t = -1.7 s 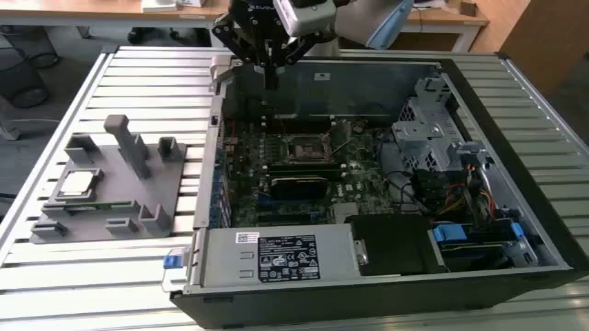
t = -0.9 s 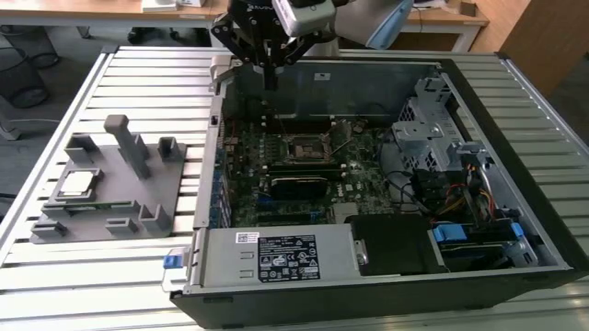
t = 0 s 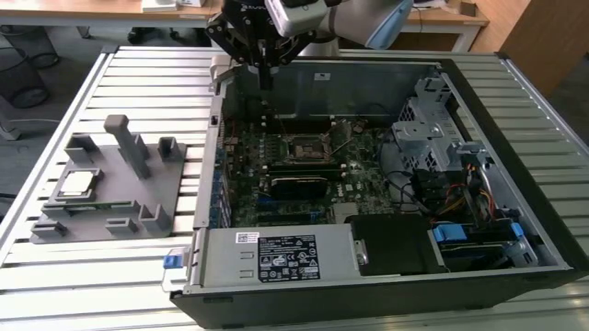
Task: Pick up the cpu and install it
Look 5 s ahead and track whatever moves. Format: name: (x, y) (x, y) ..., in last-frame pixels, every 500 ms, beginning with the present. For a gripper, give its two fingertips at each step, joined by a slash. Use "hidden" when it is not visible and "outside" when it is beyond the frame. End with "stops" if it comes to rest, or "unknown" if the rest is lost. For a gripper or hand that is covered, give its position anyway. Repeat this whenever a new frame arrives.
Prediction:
gripper: (267, 101)/(266, 101) (264, 101)/(263, 101) (261, 101)/(260, 101) (258, 102)/(257, 101) (255, 102)/(254, 102) (252, 102)/(251, 102) (248, 102)/(247, 102) (243, 102)/(242, 102) (238, 102)/(237, 102) (235, 103)/(234, 103) (232, 103)/(231, 103)

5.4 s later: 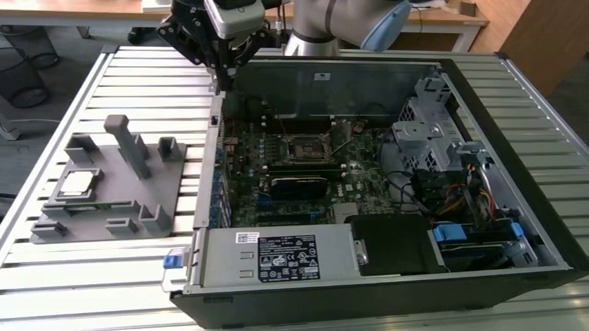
gripper: (229, 103)/(228, 103) (227, 103)/(225, 103) (224, 104)/(223, 104) (221, 104)/(220, 104) (217, 104)/(216, 104) (213, 104)/(212, 104) (208, 104)/(207, 104) (204, 104)/(203, 104) (201, 105)/(200, 105) (199, 105)/(198, 105) (196, 105)/(195, 105)

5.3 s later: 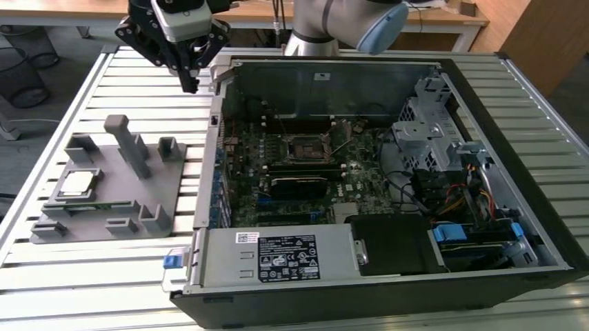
gripper: (195, 105)/(194, 105) (192, 105)/(191, 105) (189, 105)/(188, 105) (185, 105)/(184, 105) (182, 104)/(181, 104) (179, 103)/(178, 103) (176, 103)/(175, 103) (174, 103)/(173, 103) (172, 102)/(170, 102) (169, 101)/(168, 101) (166, 101)/(165, 101)

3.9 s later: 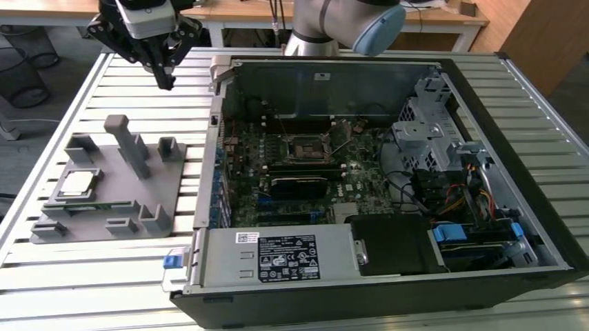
gripper: (172, 102)/(171, 102) (170, 102)/(169, 102) (167, 101)/(166, 101) (164, 100)/(163, 100) (161, 99)/(160, 99) (158, 98)/(157, 98) (156, 97)/(155, 97) (153, 97)/(152, 97) (149, 96)/(148, 96) (143, 96)/(142, 95) (136, 95)/(135, 95)

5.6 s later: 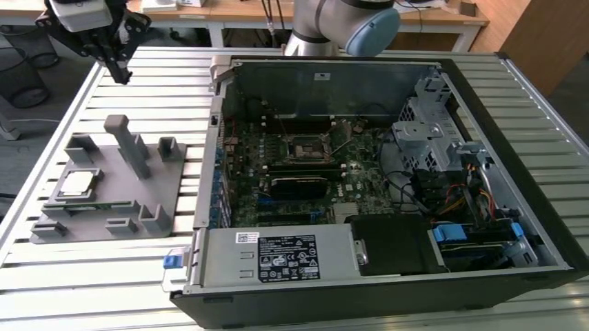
gripper: (130, 97)/(129, 97) (123, 103)/(122, 103) (115, 109)/(114, 109) (107, 114)/(106, 114) (101, 121)/(100, 121) (93, 125)/(92, 125) (83, 126)/(82, 126) (76, 127)/(75, 127) (70, 127)/(69, 127) (66, 128)/(65, 128) (60, 129)/(59, 129)

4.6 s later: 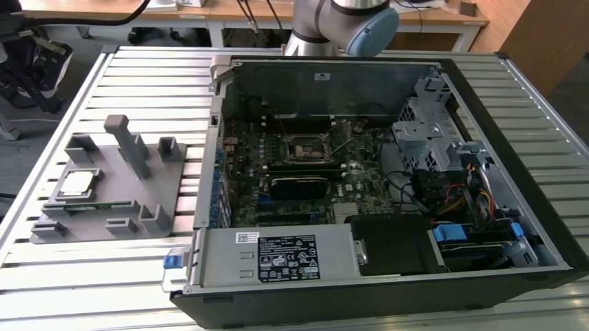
gripper: (65, 128)/(64, 128) (58, 129)/(57, 129) (50, 130)/(49, 130) (43, 131)/(42, 131) (37, 132)/(36, 132) (34, 132)/(33, 132) stops

